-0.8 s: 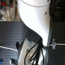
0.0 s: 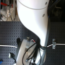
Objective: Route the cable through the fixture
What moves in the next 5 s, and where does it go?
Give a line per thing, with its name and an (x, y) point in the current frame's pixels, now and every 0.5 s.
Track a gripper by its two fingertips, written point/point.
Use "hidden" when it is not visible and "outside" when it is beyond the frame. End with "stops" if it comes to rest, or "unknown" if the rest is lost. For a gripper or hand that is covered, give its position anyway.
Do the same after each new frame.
white cable: (32, 41) (32, 41) (32, 42) (32, 42) (32, 42) (32, 42) (32, 42) (32, 42) (32, 42) (32, 42) (32, 43)
robot gripper: (26, 49)/(26, 48) (22, 48)/(22, 46) (19, 47)/(19, 45) (18, 46)/(18, 45) (19, 46)/(19, 44) (20, 45)/(20, 43) (21, 44)/(21, 42) (21, 43)/(22, 41) (20, 42)/(21, 41) (19, 41)/(20, 39) (18, 39)/(19, 38)

